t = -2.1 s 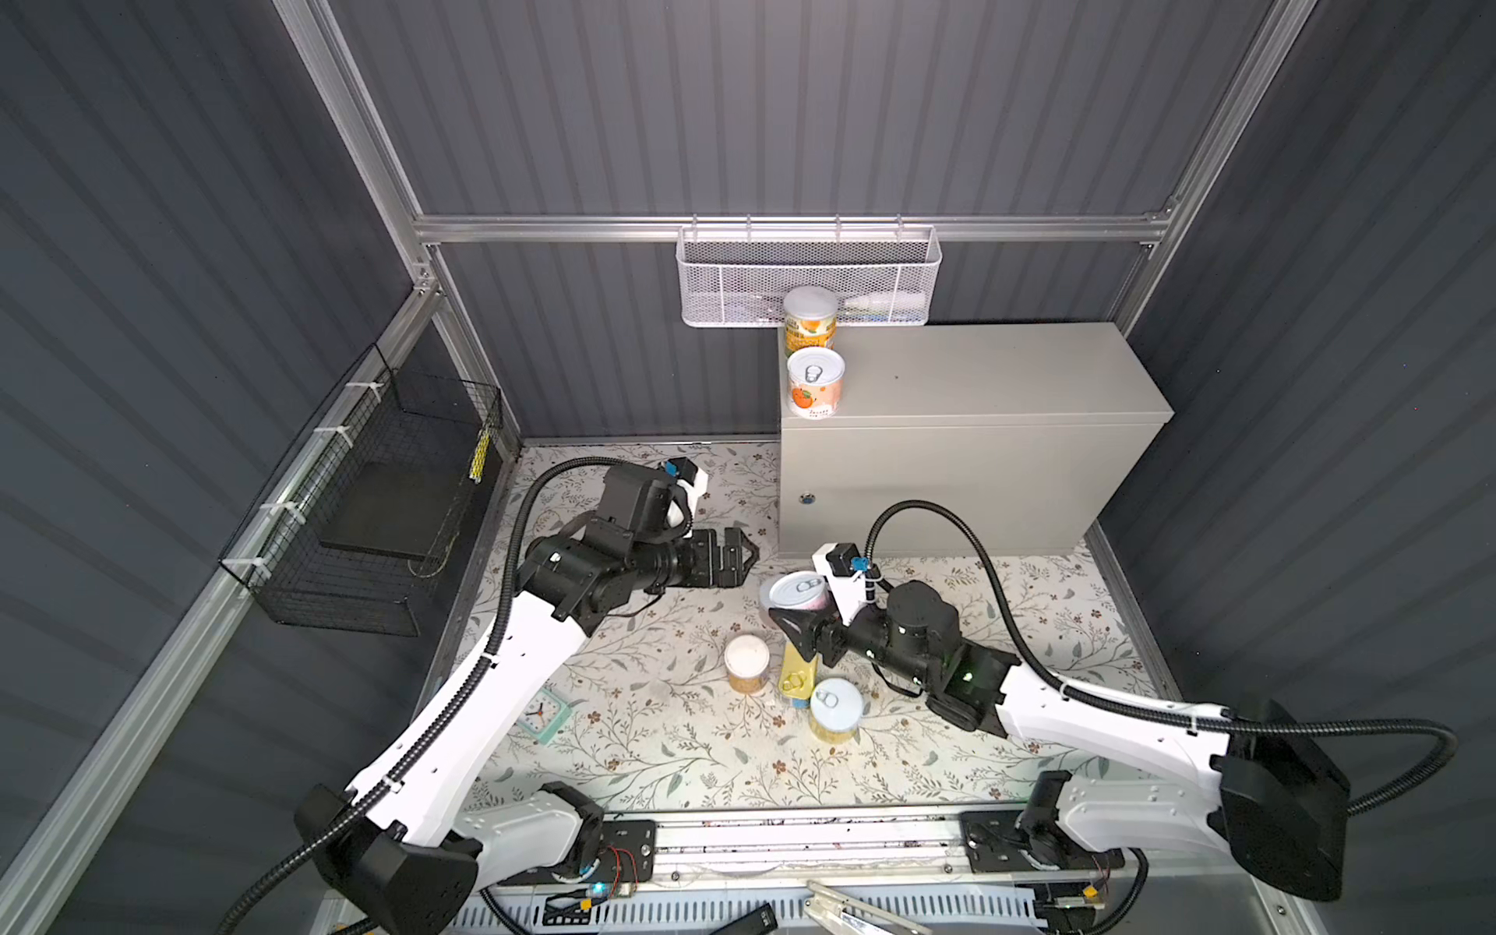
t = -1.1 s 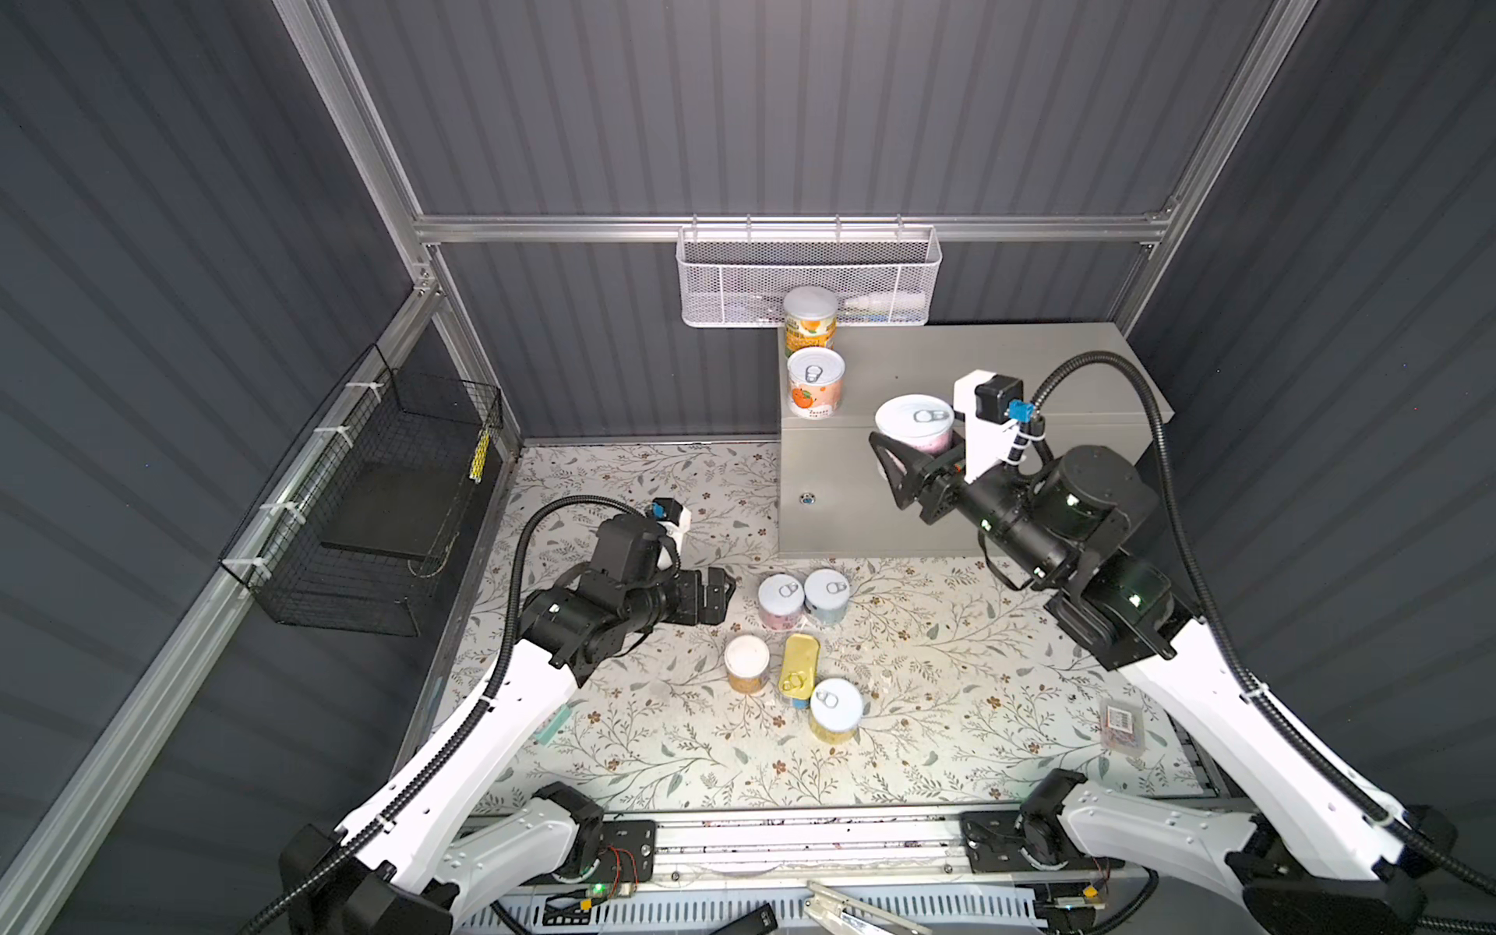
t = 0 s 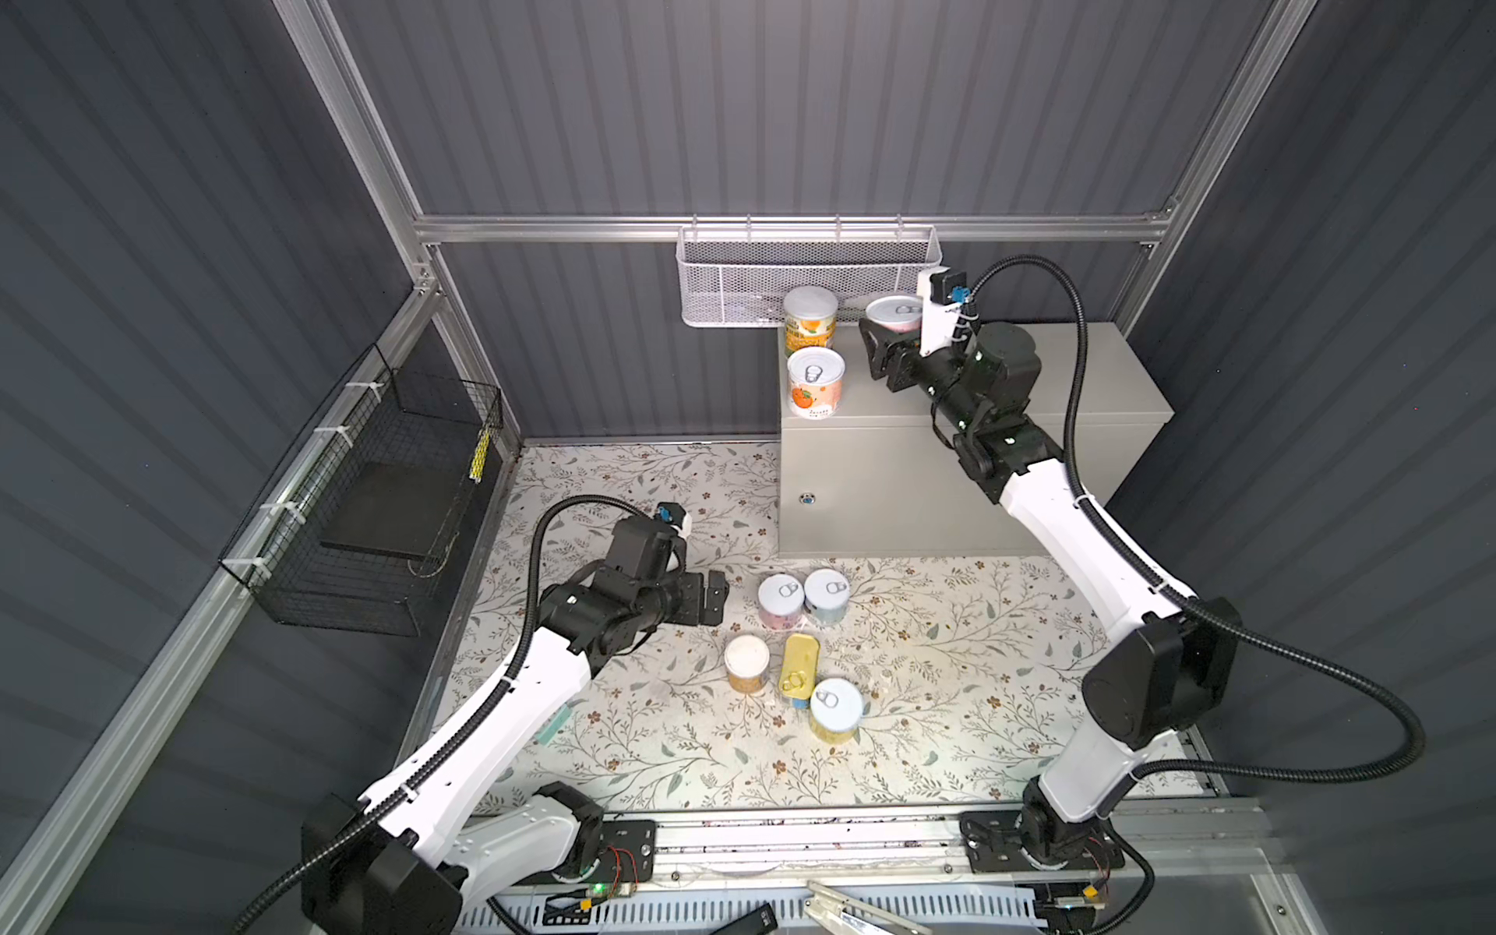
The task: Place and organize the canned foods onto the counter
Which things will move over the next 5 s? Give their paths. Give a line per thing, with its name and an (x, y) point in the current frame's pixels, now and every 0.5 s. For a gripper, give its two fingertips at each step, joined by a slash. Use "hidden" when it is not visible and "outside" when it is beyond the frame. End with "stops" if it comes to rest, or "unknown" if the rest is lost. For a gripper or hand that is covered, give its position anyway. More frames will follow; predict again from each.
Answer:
robot's left gripper: (666, 582)/(726, 589) (673, 568)/(733, 575) (670, 571)/(731, 576) (672, 595)/(732, 602) (679, 639)/(735, 647) (697, 652)/(750, 660) (715, 652)/(763, 662) (732, 642)/(772, 652) stops
robot's right gripper: (862, 321)/(907, 304) (861, 314)/(899, 301) (859, 294)/(910, 278) (933, 380)/(995, 366) (970, 535)/(1027, 532) (933, 577)/(984, 575) (919, 594)/(966, 590) (910, 614)/(960, 609) (891, 619)/(941, 611) (880, 618)/(928, 607) (861, 629)/(904, 606)

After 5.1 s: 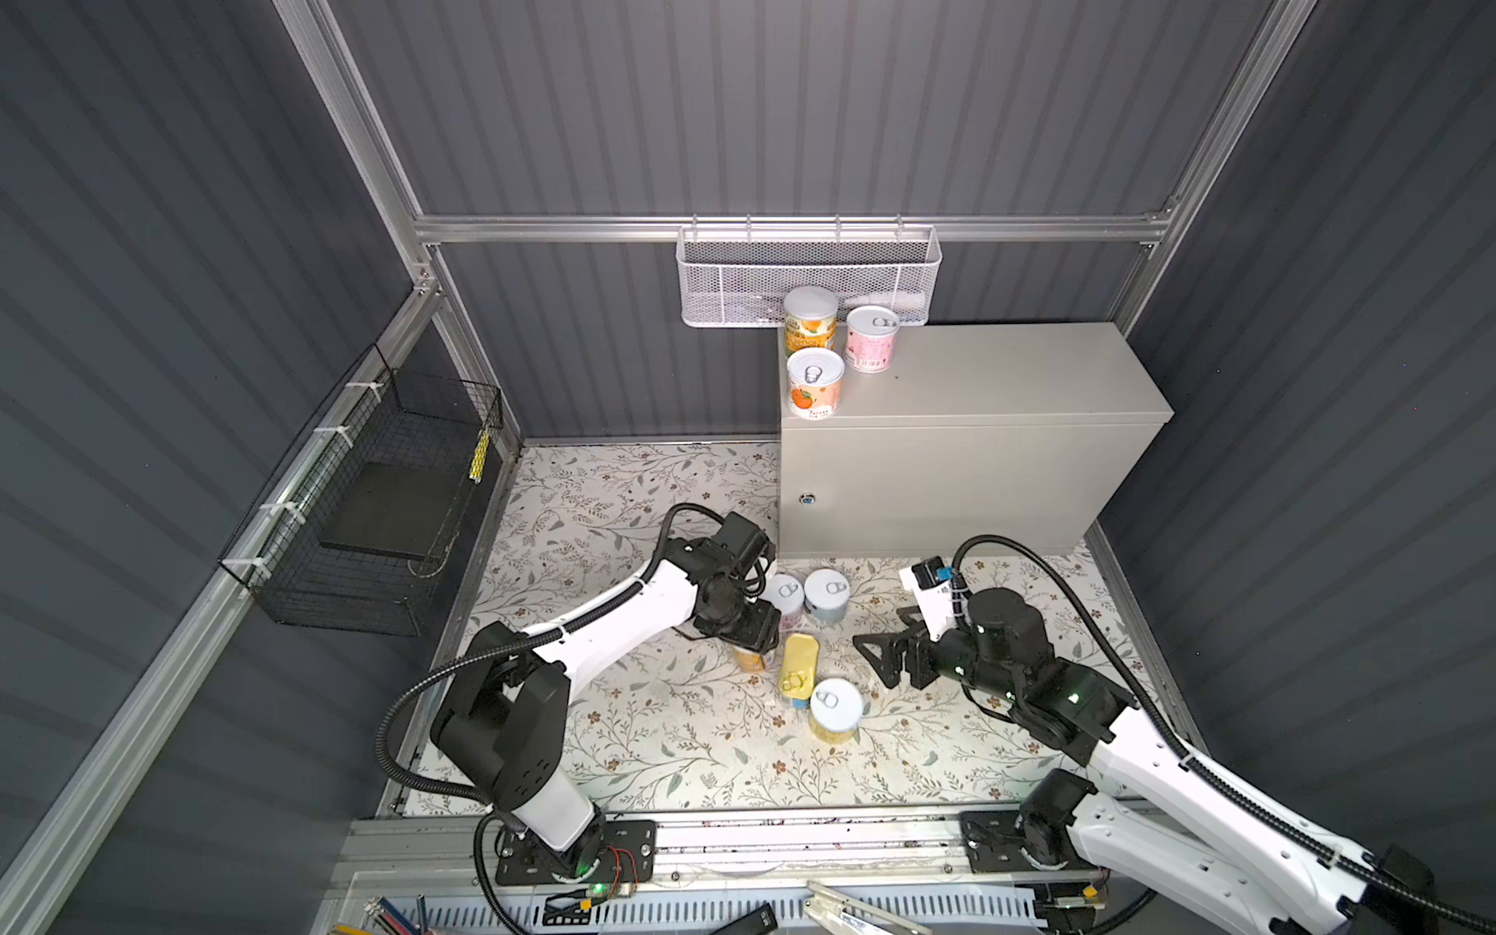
orange can with white lid: (750, 645) (792, 619) (799, 622) (802, 619) (805, 616) (811, 615) (840, 604) (857, 561) (877, 466) (886, 386) (879, 376)
robot's left gripper: (740, 634)/(775, 646) (779, 607)/(813, 617) (791, 613)/(823, 621) (798, 614)/(828, 621) (801, 609)/(832, 614) (803, 607)/(834, 611) (797, 603)/(843, 608) (750, 571)/(795, 577) (732, 579)/(779, 581) (716, 585)/(767, 586) (716, 585)/(767, 587)
robot's right gripper: (855, 637)/(897, 611) (827, 649)/(860, 606) (808, 641)/(836, 606) (795, 637)/(820, 603) (794, 631)/(819, 597) (795, 626)/(819, 595) (822, 614)/(850, 588) (836, 596)/(867, 569) (861, 493)/(900, 466) (861, 400)/(901, 378) (857, 382)/(895, 366)

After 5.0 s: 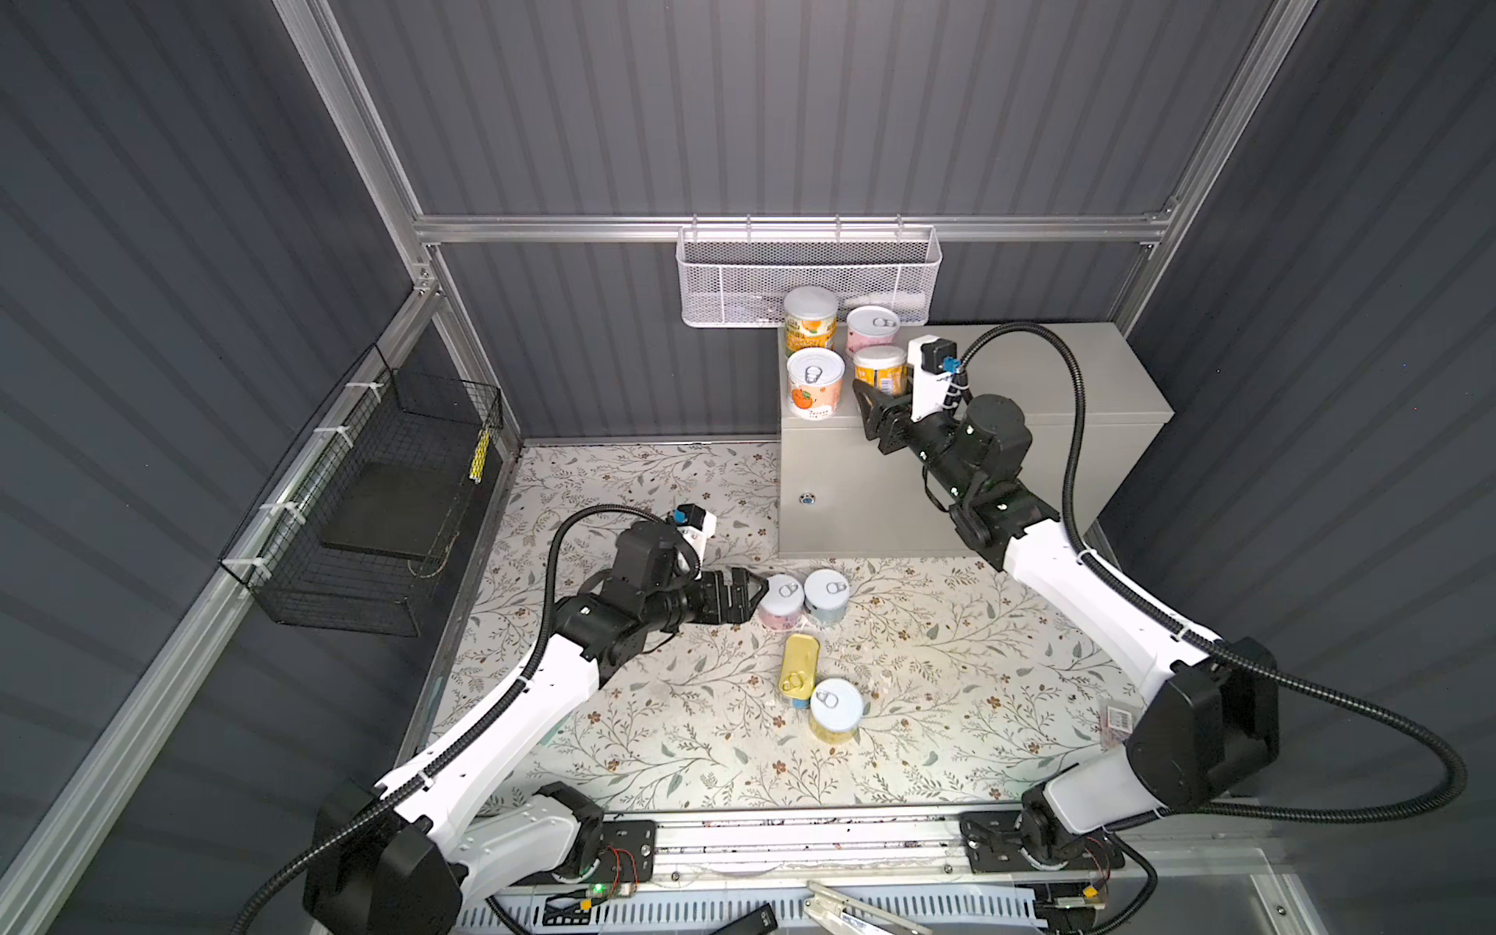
robot's left gripper: (716, 585)/(767, 587) (720, 590)/(771, 592) (721, 600)/(772, 601) (729, 614)/(780, 618) (742, 610)/(792, 616) (753, 605)/(802, 612) (765, 594)/(809, 604) (768, 583)/(805, 594) (761, 590)/(799, 602) (763, 587)/(802, 598) (797, 580)/(836, 592)
robot's right gripper: (857, 382)/(895, 366) (844, 367)/(900, 347) (910, 394)/(979, 372) (974, 555)/(1039, 545) (964, 612)/(1020, 611) (957, 624)/(1012, 626) (953, 629)/(1006, 632) (951, 636)/(1002, 641) (959, 637)/(1008, 644) (951, 641)/(1001, 645) (934, 637)/(979, 641)

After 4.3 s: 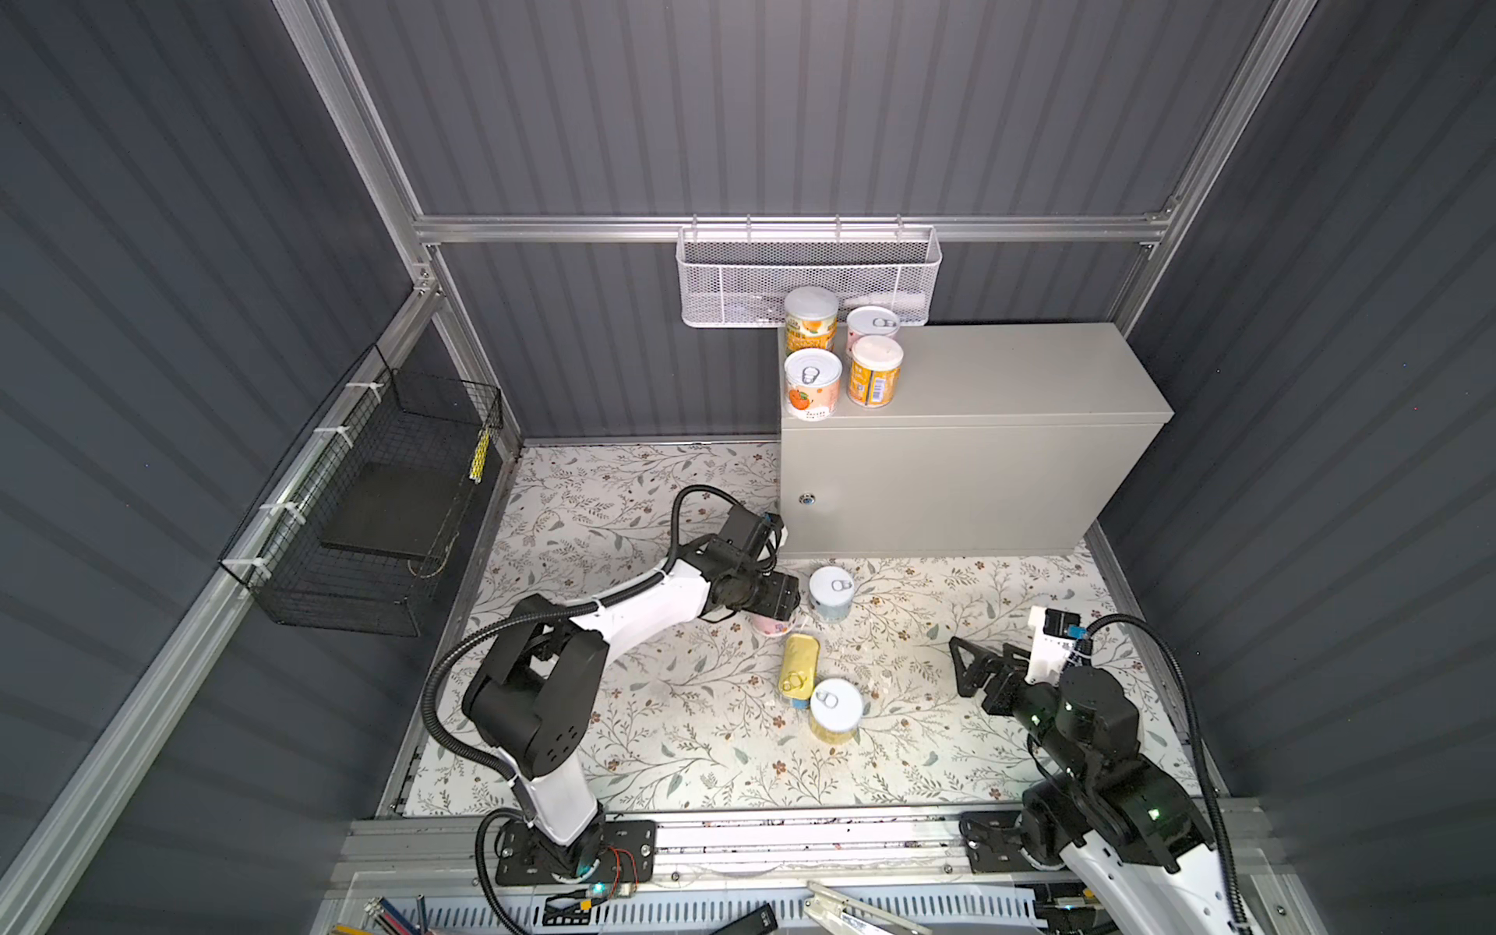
pink can with pull tab: (769, 608) (790, 605) (811, 603) (816, 613) (821, 623) (825, 633) stops
robot's left gripper: (760, 592)/(798, 602) (786, 586)/(825, 598) (798, 580)/(837, 591) (813, 588)/(850, 598) (821, 590)/(857, 599) (815, 614)/(849, 624) (815, 619)/(848, 631) (815, 626)/(846, 638) (813, 623)/(844, 635) (816, 618)/(846, 626) (807, 599)/(849, 603)
robot's right gripper: (955, 639)/(1005, 644) (944, 640)/(993, 645) (904, 653)/(950, 648) (858, 690)/(899, 655) (831, 667)/(874, 627) (817, 656)/(861, 617) (794, 650)/(838, 611) (786, 641)/(825, 608) (788, 638)/(824, 609) (790, 633)/(827, 605) (796, 646)/(832, 617)

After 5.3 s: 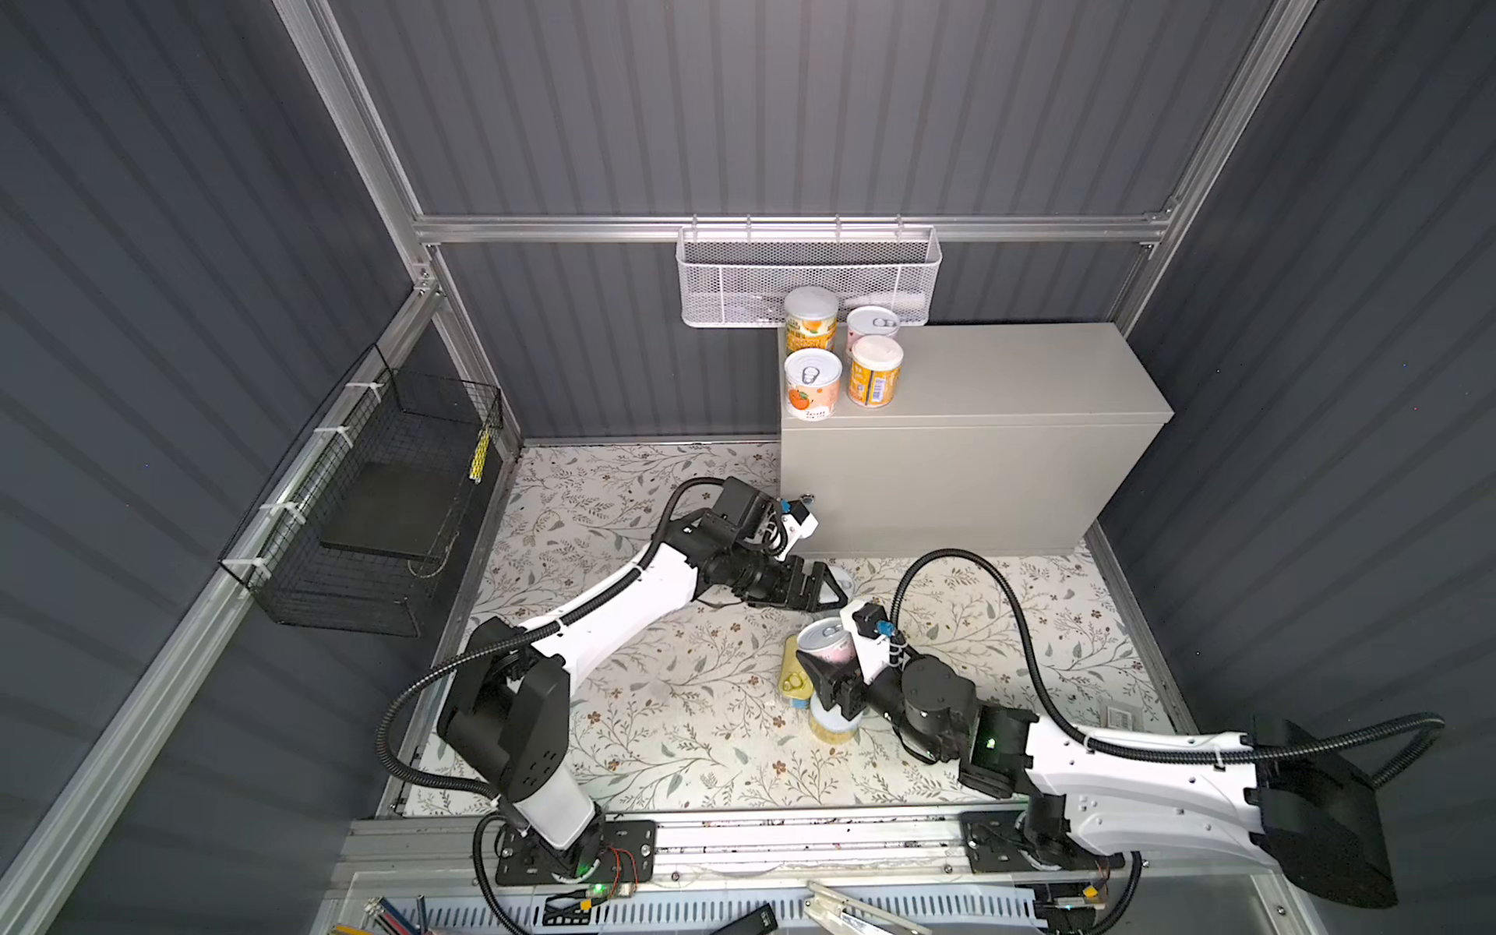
pink can with pull tab: (825, 647) (865, 641) (887, 632) (919, 535) (936, 410) (951, 347) (959, 323) (930, 341) stops
robot's left gripper: (802, 601)/(846, 604) (787, 583)/(834, 585) (753, 580)/(805, 584) (719, 591)/(773, 601) (706, 586)/(761, 596) (701, 589)/(757, 599) (706, 599)/(761, 608) (760, 552)/(812, 559) (776, 542)/(826, 547) (776, 540)/(826, 545) (759, 534)/(813, 537)
robot's right gripper: (800, 649)/(836, 621) (835, 641)/(872, 615) (861, 631)/(901, 609) (883, 534)/(929, 514) (900, 407)/(953, 385) (921, 329)/(972, 312) (928, 308)/(974, 299) (901, 317)/(941, 310) (899, 317)/(941, 309) (891, 334)/(945, 322) (893, 335)/(948, 323)

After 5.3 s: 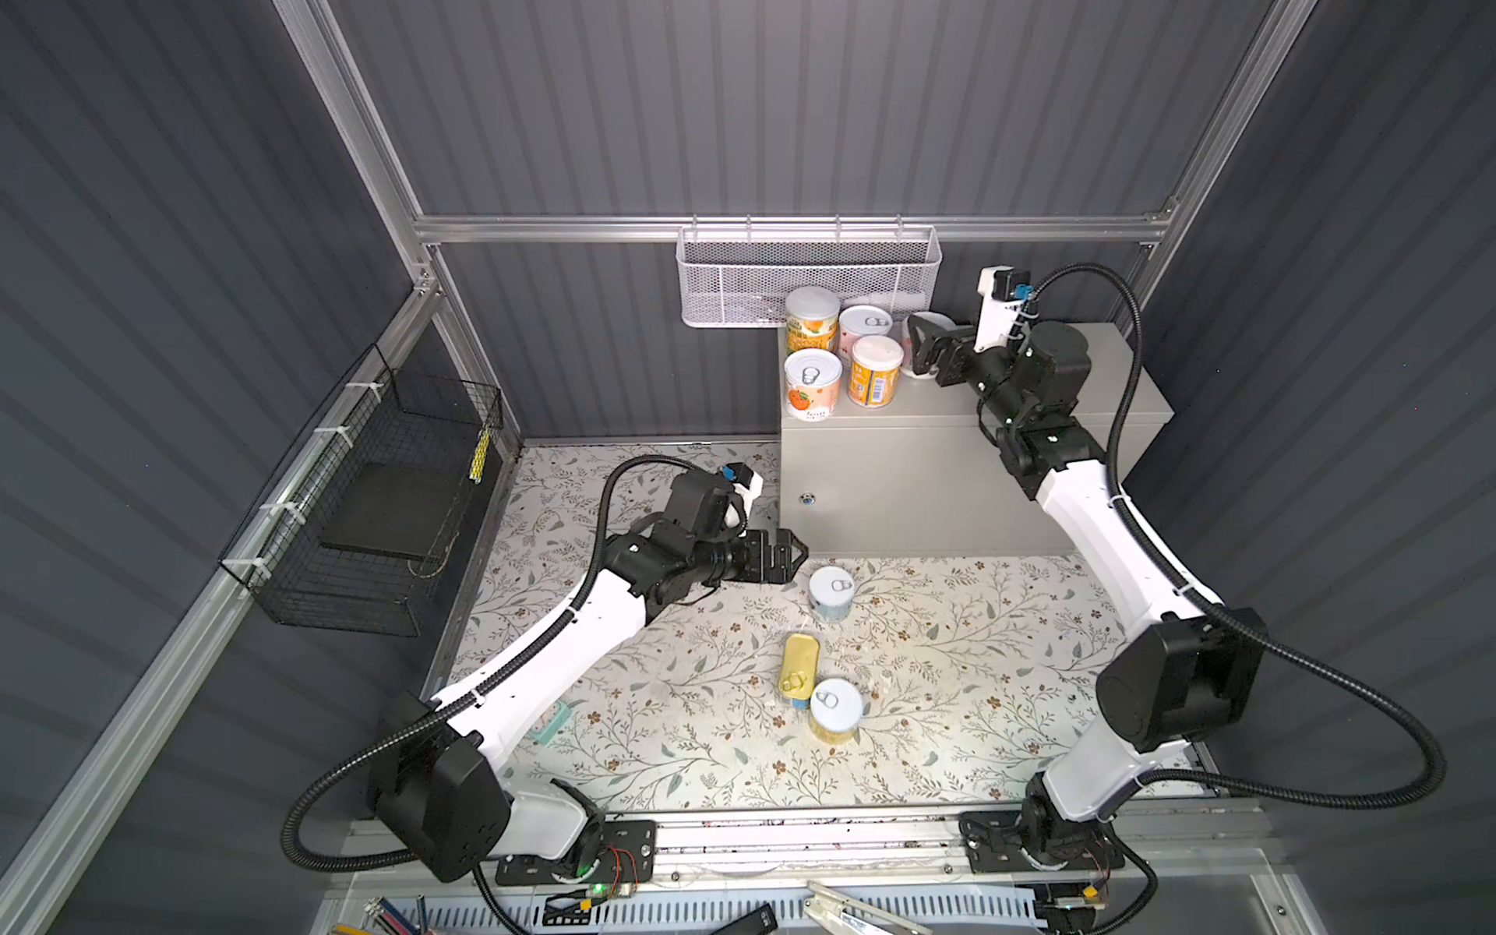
robot's left gripper: (753, 551)/(807, 554) (759, 562)/(812, 566) (764, 608)/(815, 619) (744, 652)/(798, 662) (720, 659)/(777, 665) (679, 657)/(738, 656) (669, 644)/(729, 646) (666, 634)/(726, 638) stops
robot's right gripper: (908, 318)/(968, 304) (943, 367)/(1006, 356) (967, 482)/(1023, 470) (941, 556)/(987, 551) (879, 630)/(924, 620) (813, 649)/(866, 640) (794, 648)/(836, 644) (782, 655)/(827, 651) (781, 664)/(823, 659) (761, 659)/(804, 654) (759, 662)/(801, 652)

